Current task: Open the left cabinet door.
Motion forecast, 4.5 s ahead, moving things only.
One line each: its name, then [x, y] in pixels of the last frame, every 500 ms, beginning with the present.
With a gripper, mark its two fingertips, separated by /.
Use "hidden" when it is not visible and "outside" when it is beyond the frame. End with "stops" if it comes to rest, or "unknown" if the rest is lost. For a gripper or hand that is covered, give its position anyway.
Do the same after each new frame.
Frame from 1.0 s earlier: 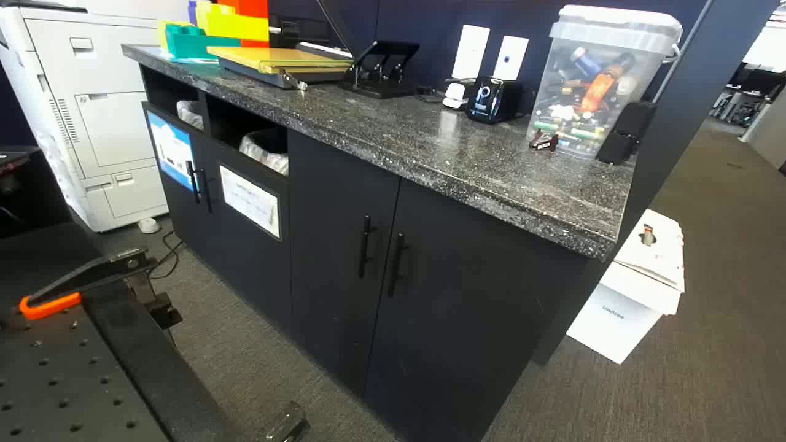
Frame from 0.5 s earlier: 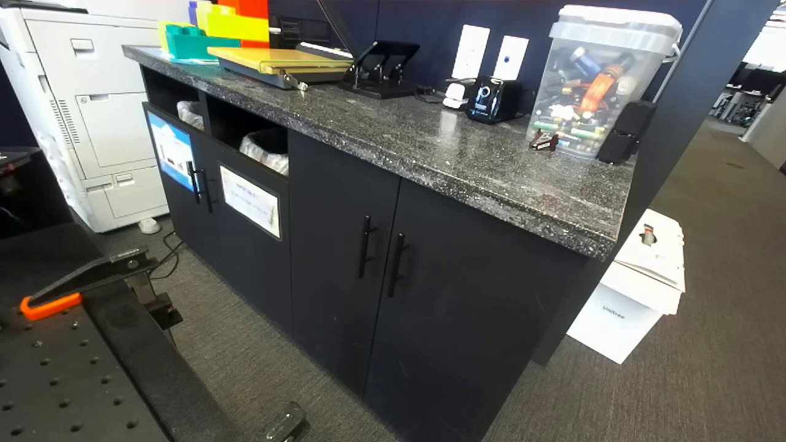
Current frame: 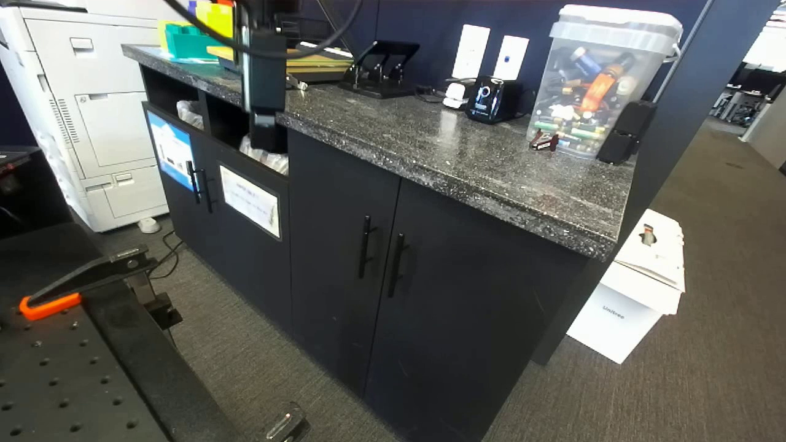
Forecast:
black cabinet door: [339, 258] [339, 258] [339, 258] [339, 258] [339, 258] [339, 258] [338, 259] [336, 261] [315, 271] [302, 277]
gripper: [264, 143]/[254, 112] [295, 243]/[292, 211] [314, 268]/[315, 237] [355, 258]/[354, 232] [364, 263]/[364, 242] [366, 253]/[366, 245] [362, 249]/[363, 245] [354, 252]/[354, 248] [326, 260]/[324, 257] [239, 243]/[236, 240]

